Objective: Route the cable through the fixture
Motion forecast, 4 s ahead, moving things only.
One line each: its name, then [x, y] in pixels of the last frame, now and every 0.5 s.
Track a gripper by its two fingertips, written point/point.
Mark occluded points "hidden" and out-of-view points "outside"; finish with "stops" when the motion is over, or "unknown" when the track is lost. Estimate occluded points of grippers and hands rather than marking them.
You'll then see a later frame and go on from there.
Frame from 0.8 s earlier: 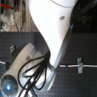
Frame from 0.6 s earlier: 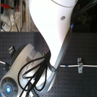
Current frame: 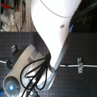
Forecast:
robot gripper: [27, 71]/[28, 69] [25, 69]/[26, 66] [25, 65]/[26, 63] [25, 63]/[25, 61] [25, 62]/[25, 59] [25, 61]/[25, 59] [25, 61]/[25, 59] [24, 60]/[24, 58] [23, 60]/[23, 57]

